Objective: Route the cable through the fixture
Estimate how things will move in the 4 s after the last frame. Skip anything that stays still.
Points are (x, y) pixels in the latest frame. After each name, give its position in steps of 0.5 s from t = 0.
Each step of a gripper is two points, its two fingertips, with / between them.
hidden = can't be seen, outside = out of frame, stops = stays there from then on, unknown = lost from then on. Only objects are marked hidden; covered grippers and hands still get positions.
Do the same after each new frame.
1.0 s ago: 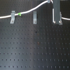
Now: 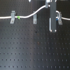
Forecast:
white cable: (37, 14) (36, 15) (35, 16) (34, 18) (34, 18) (33, 18) (33, 19) (32, 20) (32, 21)
robot gripper: (47, 8)/(47, 5) (42, 7)/(42, 5) (36, 6)/(36, 4) (36, 11)/(36, 9) (35, 12)/(35, 10) (33, 12)/(33, 10) (31, 14)/(31, 12) (30, 19)/(30, 17) (31, 22)/(31, 20)

